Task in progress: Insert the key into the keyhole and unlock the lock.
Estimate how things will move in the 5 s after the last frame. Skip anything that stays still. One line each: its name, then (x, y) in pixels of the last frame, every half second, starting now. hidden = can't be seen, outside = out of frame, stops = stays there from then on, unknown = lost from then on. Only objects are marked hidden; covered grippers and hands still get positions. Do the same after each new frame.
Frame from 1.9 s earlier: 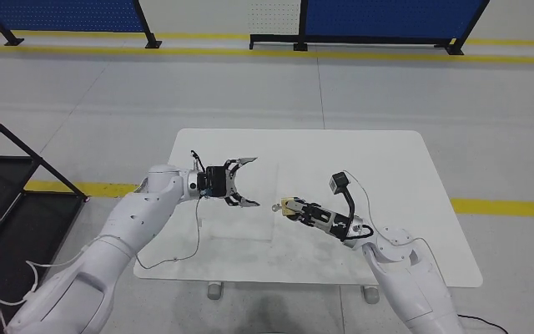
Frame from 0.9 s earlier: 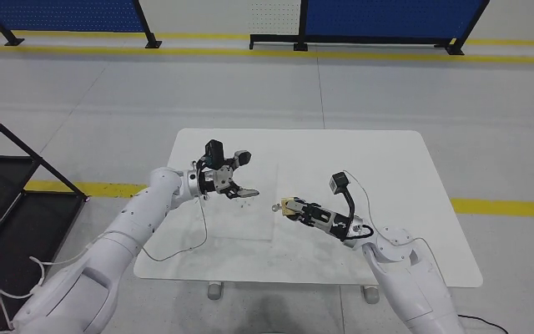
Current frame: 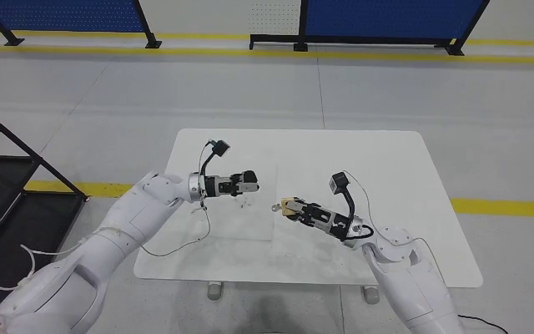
robot's left gripper: (254, 183) (254, 195) (256, 203) (257, 204) (262, 204) (271, 199) (275, 200) (274, 200) (274, 200) stops

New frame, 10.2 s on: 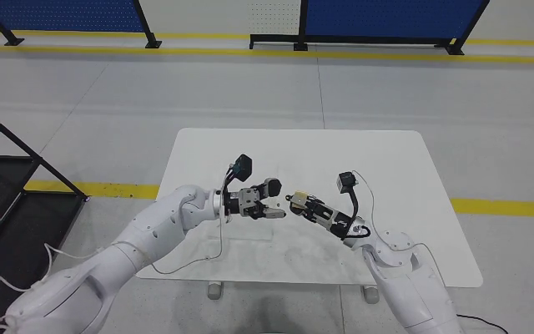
robot's left gripper: (278, 199) (280, 197) (282, 198) (283, 199) (283, 200) (282, 200) (282, 200) (282, 199) (262, 187) (240, 184) (237, 185)

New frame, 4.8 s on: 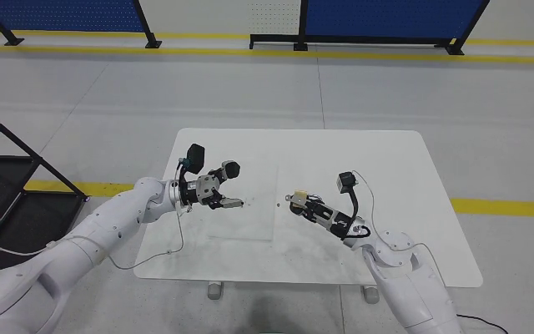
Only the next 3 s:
silver key: (290, 198) (290, 198) (290, 198) (291, 201) (294, 205) (297, 208) (287, 208)
robot's right gripper: (297, 201) (297, 201) (297, 202) (295, 206) (301, 207) (304, 210) (307, 201)

